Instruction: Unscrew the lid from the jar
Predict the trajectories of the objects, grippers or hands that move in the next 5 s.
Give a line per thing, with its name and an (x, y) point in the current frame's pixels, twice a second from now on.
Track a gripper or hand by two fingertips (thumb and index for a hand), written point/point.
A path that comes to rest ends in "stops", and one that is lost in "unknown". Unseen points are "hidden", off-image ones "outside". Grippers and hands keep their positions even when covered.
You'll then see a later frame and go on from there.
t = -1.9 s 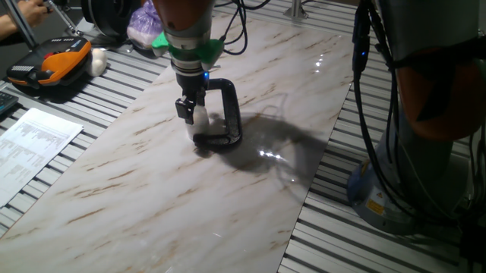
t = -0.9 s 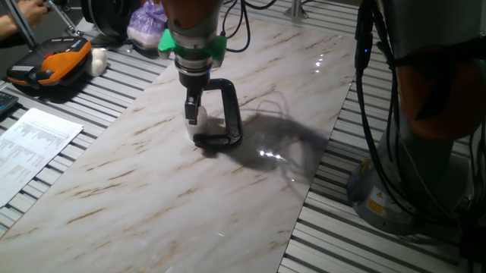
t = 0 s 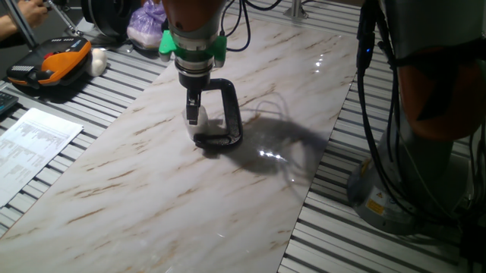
gripper: (193, 122)/(195, 106) (192, 123)/(195, 107) (192, 122)/(194, 106) (192, 122)/(194, 106) (192, 122)/(194, 107) (189, 123)/(197, 103) (186, 121)/(199, 99) (184, 120)/(201, 99) (183, 118)/(203, 102) (180, 116)/(206, 100) (179, 115)/(208, 101)

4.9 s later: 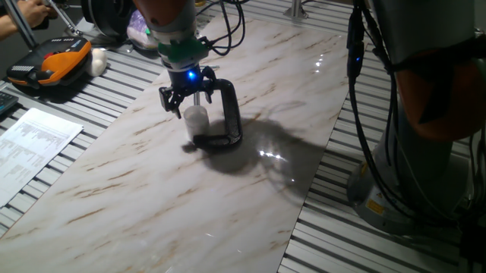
gripper: (179, 115)/(207, 101) (178, 113)/(209, 103) (182, 113)/(207, 107) (182, 111)/(207, 109) (182, 110)/(207, 111) (180, 107)/(209, 111) (181, 105)/(208, 113) (183, 104)/(207, 115) stops

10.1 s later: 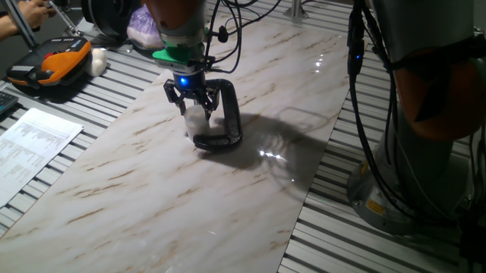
gripper: (185, 113)/(206, 117) (185, 114)/(206, 116) (184, 114)/(207, 115) (184, 115)/(207, 114) (184, 116)/(207, 112) (184, 117)/(206, 111) (185, 118)/(205, 110) (185, 119)/(204, 109) stops

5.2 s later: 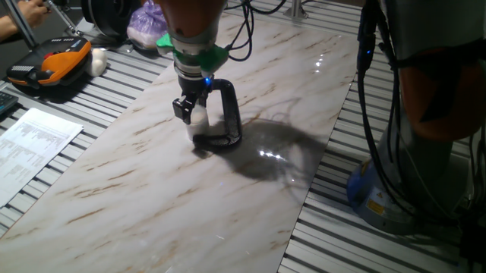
translucent white jar lid: (197, 114) (197, 114) (196, 113) (196, 112) (193, 110) (189, 109) (185, 110) (180, 115) (181, 124) (181, 130) (180, 135)
human hand: (42, 8)/(46, 11) (42, 7)/(47, 11) (43, 7)/(48, 10) (44, 6)/(49, 10) (39, 4)/(44, 8) (35, 3)/(40, 5) (32, 2)/(37, 4) outside outside outside outside
gripper: (187, 121)/(201, 107) (188, 121)/(200, 106) (188, 121)/(200, 106) (187, 120)/(198, 105) (184, 116)/(195, 101) (179, 114)/(191, 99) (175, 116)/(187, 101) (170, 122)/(184, 107) (169, 130)/(184, 115) (170, 136)/(186, 121) (170, 143)/(187, 128)

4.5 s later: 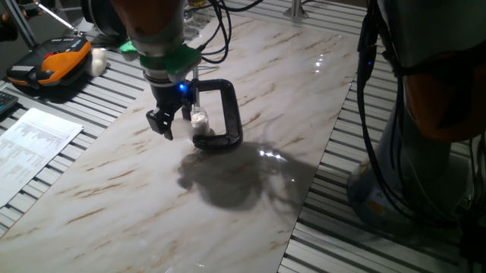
translucent white jar lid: (181, 130) (180, 135) (180, 139) (180, 142) (181, 145) (181, 147) (181, 149) (181, 151) (182, 152) stops
gripper: (170, 136)/(186, 121) (170, 143)/(187, 128) (170, 146)/(186, 130) (169, 148)/(185, 132) (170, 151)/(186, 136) (170, 153)/(186, 138) (170, 155)/(186, 140) (170, 156)/(187, 142) (171, 158)/(187, 144) stops

